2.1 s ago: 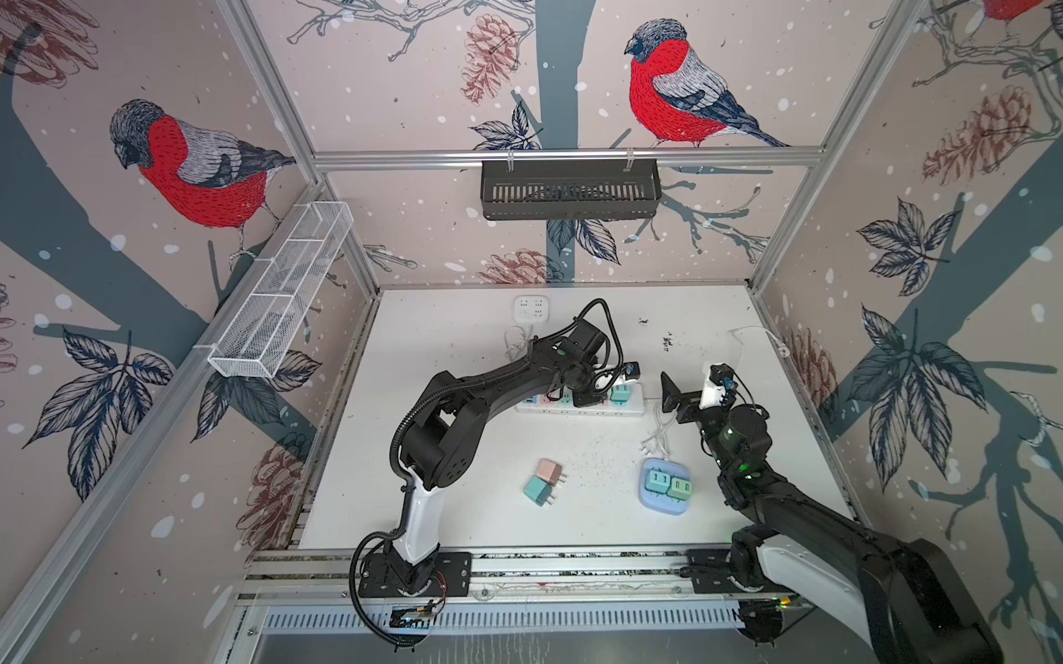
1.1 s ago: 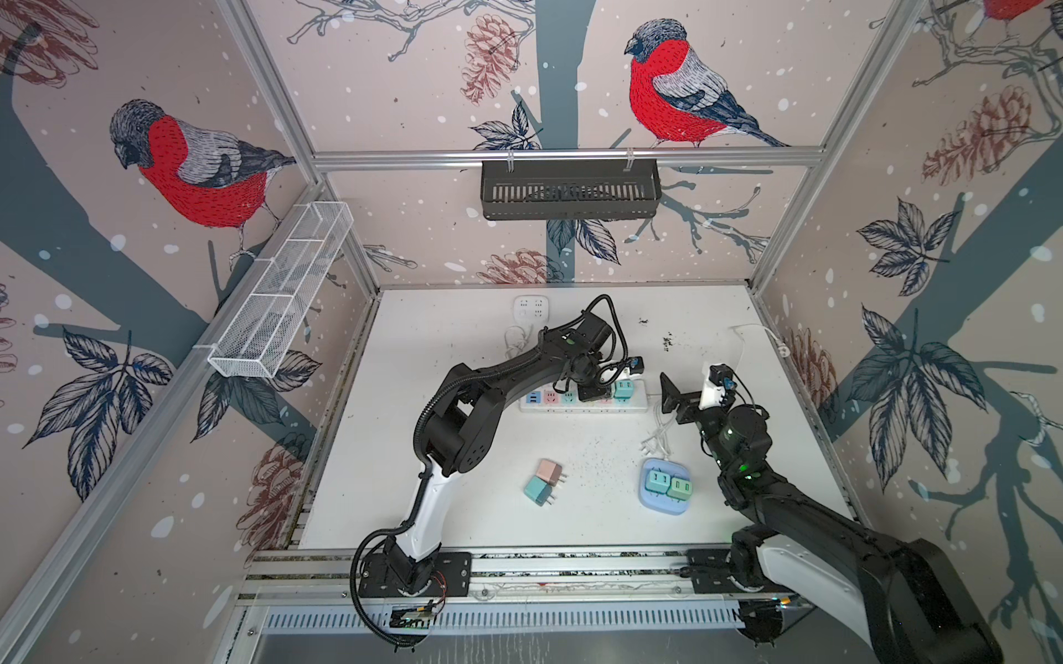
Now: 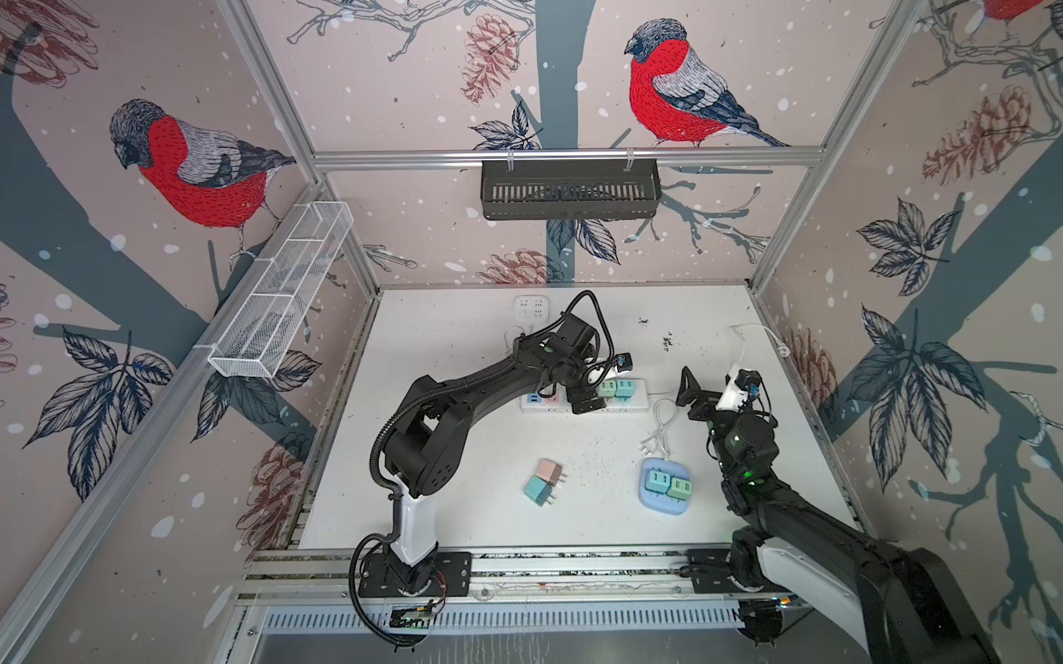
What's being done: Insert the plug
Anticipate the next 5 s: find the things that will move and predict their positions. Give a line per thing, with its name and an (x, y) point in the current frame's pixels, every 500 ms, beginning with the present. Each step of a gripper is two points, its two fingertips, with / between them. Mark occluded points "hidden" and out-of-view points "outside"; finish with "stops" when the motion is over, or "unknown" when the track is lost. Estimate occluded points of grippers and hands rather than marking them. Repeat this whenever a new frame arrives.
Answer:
teal plug: hidden hidden hidden (546, 352) (546, 352) hidden hidden hidden hidden hidden (589, 352)
robot's left gripper: (597, 367)/(604, 406) (590, 356)/(601, 399) (541, 329)/(570, 365) (479, 309)/(517, 319) (457, 304)/(496, 299) (450, 307)/(491, 301) (448, 306)/(489, 299) (448, 307)/(489, 300) (448, 307)/(489, 300) (453, 308)/(494, 302) (476, 307)/(513, 313)
robot's right gripper: (685, 369)/(727, 374) (686, 372)/(726, 379) (680, 355)/(716, 364) (584, 339)/(621, 338) (533, 341)/(565, 337) (528, 345)/(558, 340) (539, 354)/(569, 349) (542, 353)/(572, 349) (545, 354)/(561, 352) (545, 349)/(561, 347) (580, 350)/(597, 347)

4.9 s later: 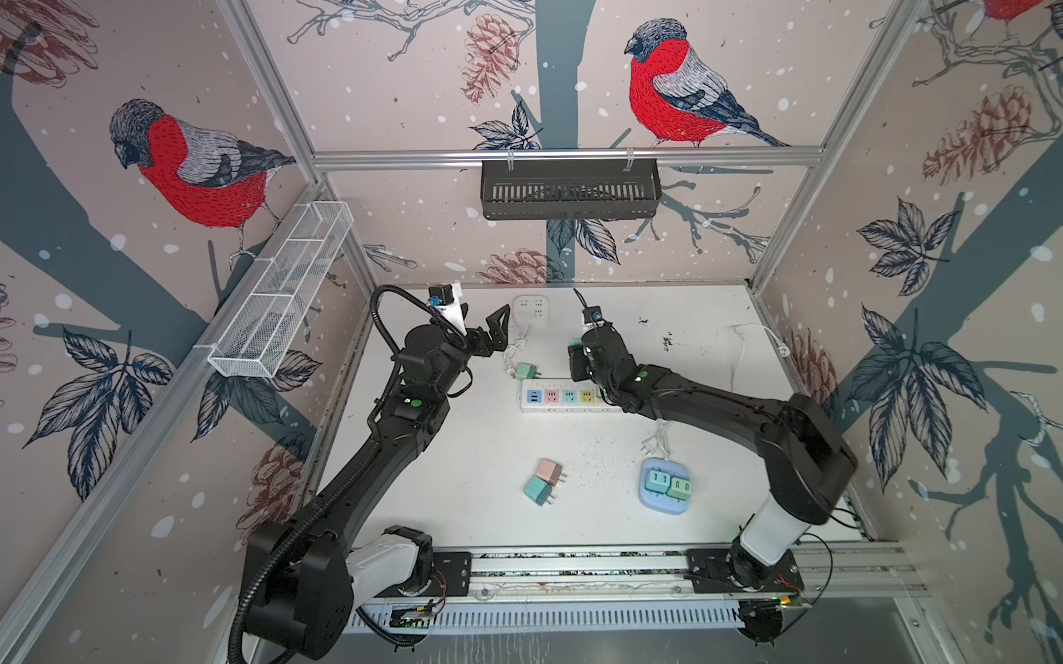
teal plug: (578, 350) (635, 360) (643, 384) (644, 398) (637, 405) (629, 393) (624, 387) (619, 382) (613, 381) (588, 378) hidden
robot's left gripper: (468, 305)/(508, 308) (523, 309)/(554, 331) (591, 347)/(611, 390) (605, 350)/(622, 390) (613, 354)/(627, 392) (616, 361)/(628, 400) (618, 364)/(630, 400) (623, 365)/(632, 395) (629, 375)/(632, 388) (592, 362)/(598, 374) (584, 374)/(587, 387)
robot's right gripper: (569, 349)/(586, 346) (622, 360)/(641, 356) (635, 381)/(654, 372) (632, 399)/(651, 386) (623, 411)/(640, 395) (615, 398)/(632, 382) (613, 393)/(630, 377) (606, 389)/(623, 373) (605, 390)/(623, 373) (610, 401)/(652, 365) (656, 357)/(678, 353)

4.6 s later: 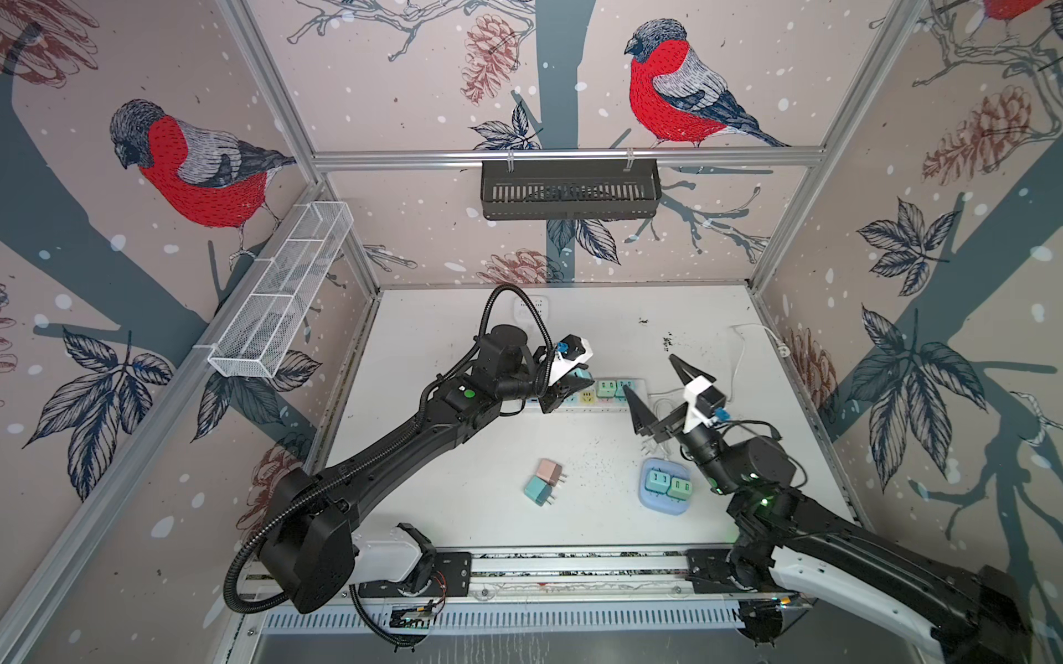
robot's left gripper: (587, 369)/(592, 382) (584, 372)/(587, 385) (577, 382)/(578, 395) (577, 387)/(577, 399) (578, 394)/(577, 407) (586, 386)/(586, 397) (593, 384)/(592, 395) (599, 386)/(599, 397) (600, 385)/(600, 396) stops
robot's right gripper: (625, 386)/(669, 357) (653, 356)/(674, 355) (627, 356)/(651, 361) (642, 353)/(666, 363) (665, 360)/(700, 373) (682, 374)/(721, 387) stops

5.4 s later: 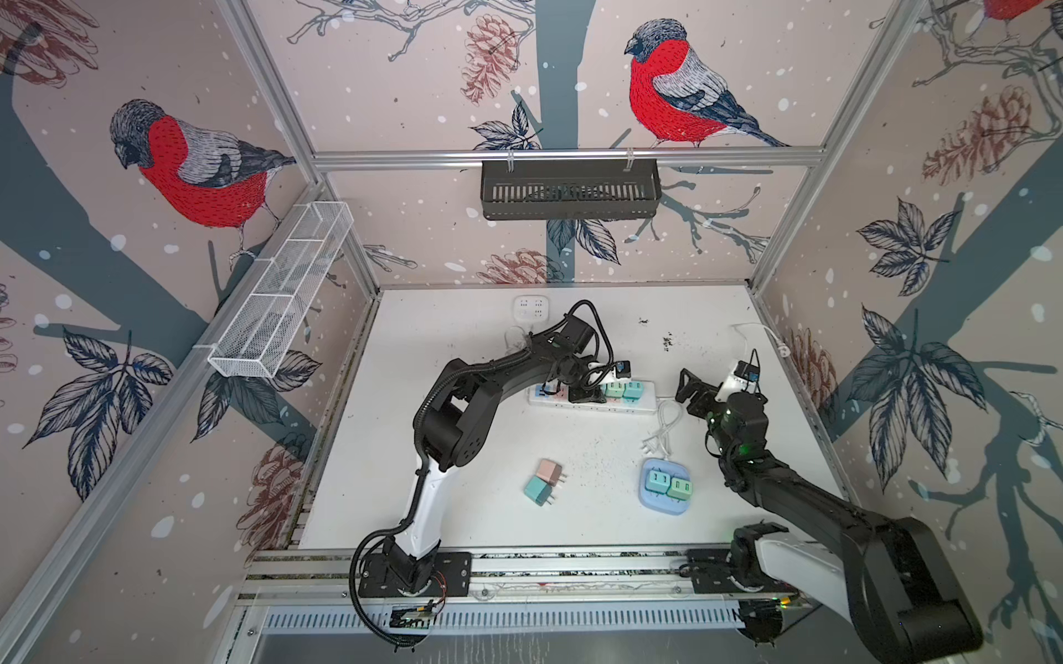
green plug: hidden hidden (523, 370) (523, 370) (523, 370) (525, 368) (527, 365) (528, 365) (529, 364) (534, 363) (556, 361)
robot's left gripper: (605, 385)/(605, 402) (596, 367)/(600, 411) (515, 299)/(549, 321) (472, 301)/(506, 295) (468, 317)/(502, 311) (457, 319)/(494, 315) (457, 319)/(494, 314) (457, 319)/(495, 314) (457, 318)/(495, 314) (453, 318)/(491, 313) (430, 325)/(466, 312)
robot's right gripper: (684, 371)/(720, 384) (682, 371)/(718, 384) (679, 371)/(714, 383) (637, 346)/(667, 349) (553, 337)/(569, 333) (535, 358)/(551, 352) (545, 377)/(561, 370) (529, 379)/(556, 366) (518, 370)/(538, 359) (522, 371)/(535, 364) (541, 362)/(556, 353)

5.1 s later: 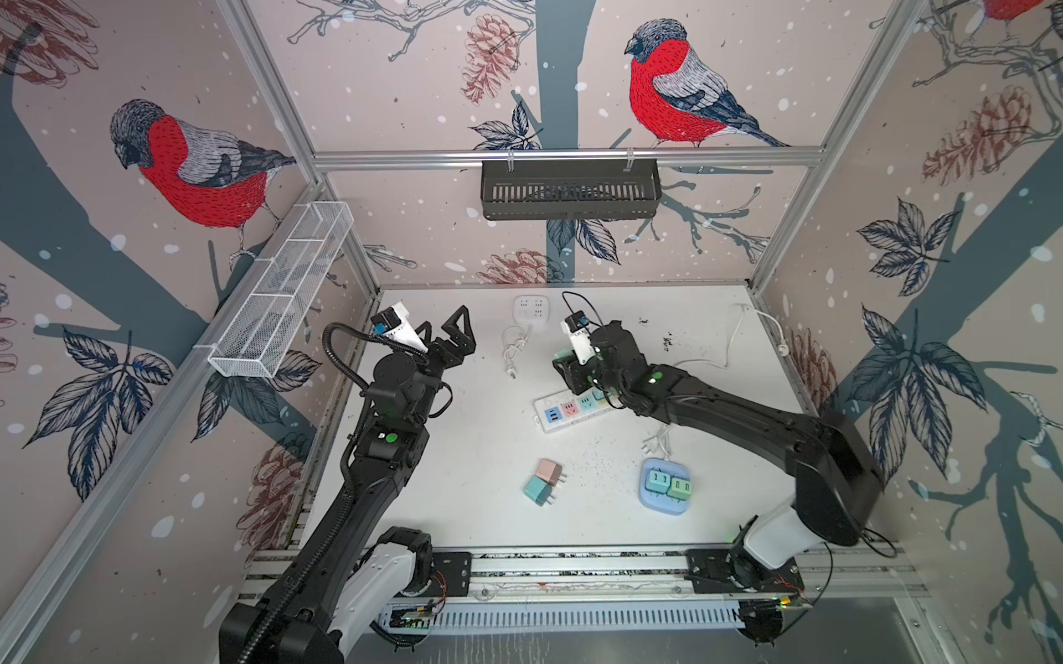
green plug: (563, 360) (628, 375) (640, 383) (643, 394) (634, 389) (623, 378) (618, 377) (618, 375) (591, 365) hidden hidden
robot's left gripper: (429, 322)/(464, 308) (475, 311)/(507, 307) (550, 321)/(572, 338) (592, 344)/(607, 369) (602, 354)/(615, 380) (612, 360)/(623, 385) (621, 363)/(630, 383) (627, 368)/(632, 379) (599, 356)/(606, 367) (586, 345)/(594, 354) (584, 359)/(591, 368)
robot's right gripper: (554, 363)/(569, 354) (615, 376)/(633, 368) (626, 384)/(644, 374) (629, 398)/(646, 384) (618, 392)/(634, 376) (607, 384)/(624, 367) (605, 384)/(622, 367) (610, 382)/(628, 366) (616, 390)/(658, 363) (671, 380)/(715, 377) (676, 384)/(717, 383)

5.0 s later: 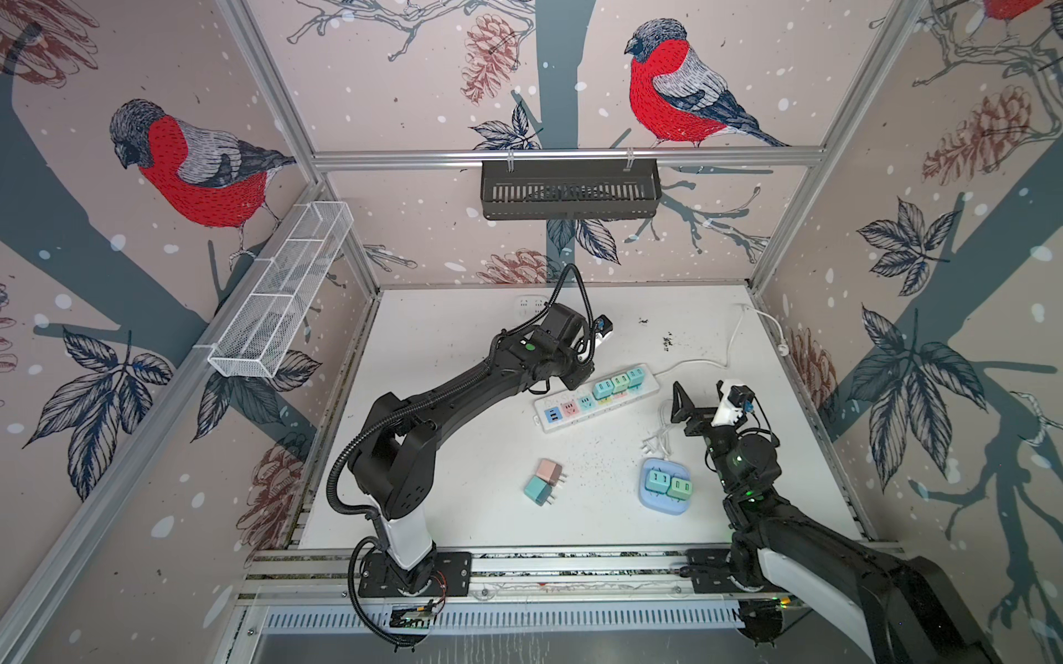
robot's left gripper: (584, 359)/(591, 368) (586, 374)/(593, 384) (589, 384)/(594, 393) (588, 383)/(593, 392) (589, 382)/(594, 391) (590, 384)/(595, 393) (590, 384)/(595, 393) (591, 385)/(596, 394) (579, 368)/(598, 400) (547, 347)/(578, 381) (490, 317)/(537, 328)
robot's right gripper: (676, 384)/(717, 383) (676, 381)/(716, 378) (673, 382)/(713, 378) (671, 383)/(711, 379) (670, 384)/(710, 379) (669, 383)/(709, 378) (669, 383)/(709, 378) (667, 381)/(707, 376) (667, 381)/(706, 376) (665, 383)/(705, 377) (641, 389)/(676, 377)

